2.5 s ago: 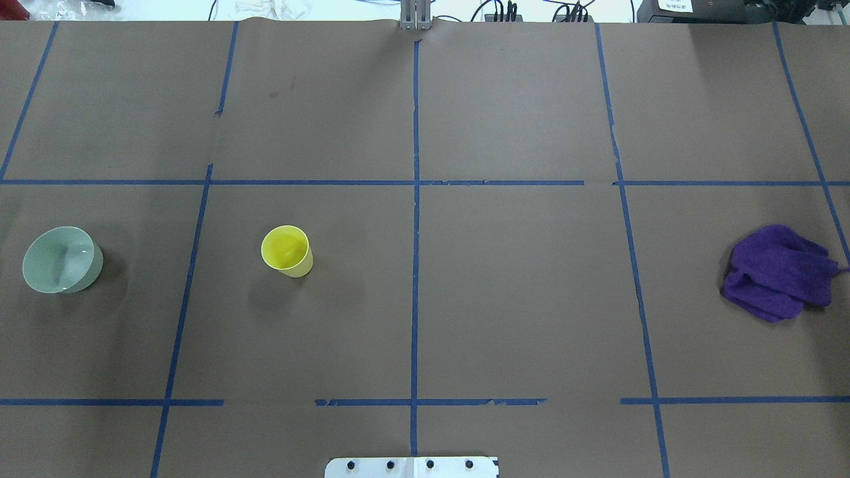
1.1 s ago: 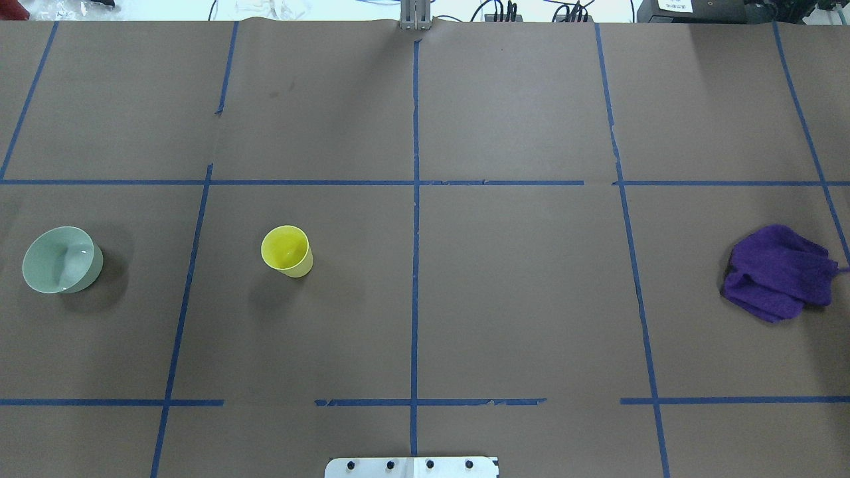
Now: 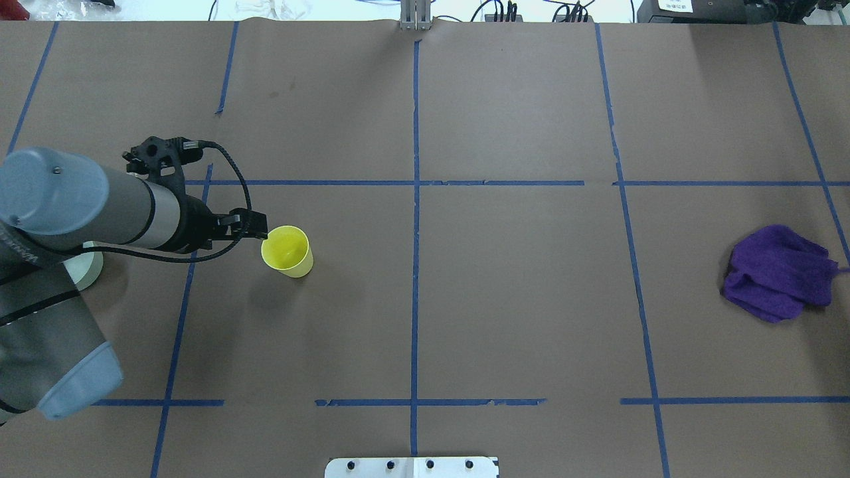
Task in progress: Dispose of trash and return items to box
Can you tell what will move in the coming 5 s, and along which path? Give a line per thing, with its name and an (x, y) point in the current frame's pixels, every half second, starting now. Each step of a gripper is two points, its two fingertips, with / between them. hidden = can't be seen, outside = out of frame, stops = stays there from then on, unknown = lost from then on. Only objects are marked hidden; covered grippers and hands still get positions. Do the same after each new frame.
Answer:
yellow cup: (287, 251) (287, 251) (287, 251) (288, 252) (274, 229) (214, 152) (146, 103) (79, 80) (55, 70) (52, 67) (44, 64)
robot's left gripper: (211, 241)/(262, 232) (240, 248)/(289, 240) (248, 257)/(291, 251) (265, 255)/(277, 254) (259, 236)/(261, 236) (192, 154)/(194, 154) (123, 105)/(125, 105) (53, 77)/(55, 77) (31, 67)/(33, 67) (27, 63)/(29, 64) (24, 61)/(26, 61)
robot's right gripper: outside outside outside outside outside outside (838, 224)/outside (763, 252)/(813, 252) (723, 264)/(771, 263) (723, 270)/(767, 269) (734, 274)/(764, 274)

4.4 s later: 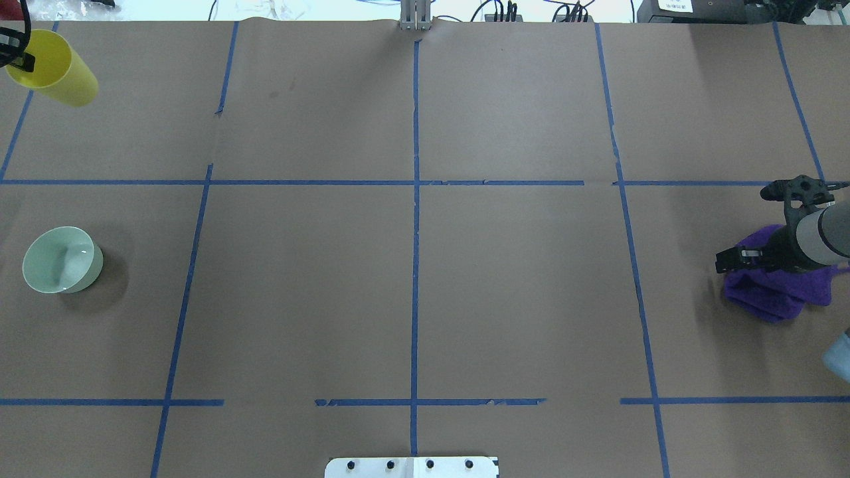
yellow cup: (53, 68) (49, 65) (27, 59) hidden hidden hidden hidden hidden hidden hidden hidden
purple cloth: (780, 272) (780, 272) (773, 272) (752, 265) (760, 242) (789, 222) (815, 210) (841, 197) hidden hidden hidden
robot's left gripper: (28, 64)/(30, 65) (25, 61)/(27, 62) (22, 60)/(24, 60) outside outside outside outside outside outside outside outside
robot's right gripper: (722, 269)/(768, 268) (729, 273)/(768, 272) (748, 274)/(751, 274) (764, 255)/(766, 255) (791, 226)/(793, 226) (830, 201)/(832, 202) outside outside outside outside outside

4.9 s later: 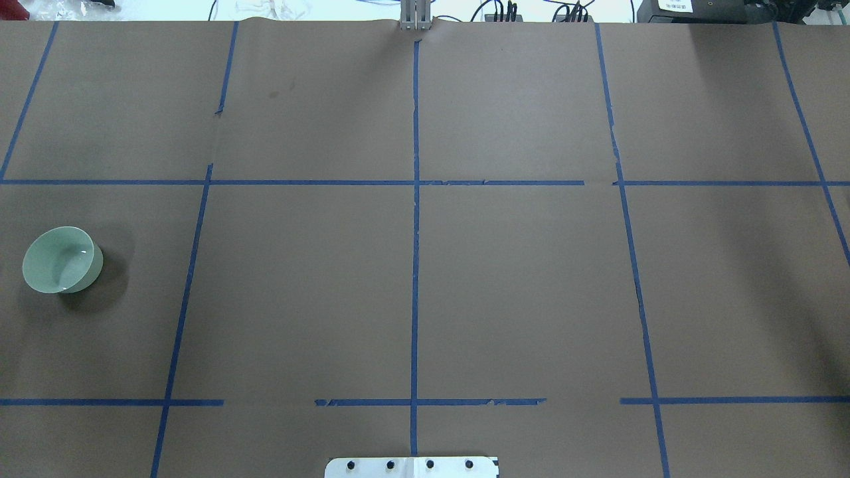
robot's left gripper: outside outside outside outside outside outside/(20, 255) (14, 269)/(47, 268) (45, 267)/(46, 267) (42, 280)/(43, 280) (11, 276)/(12, 276) outside

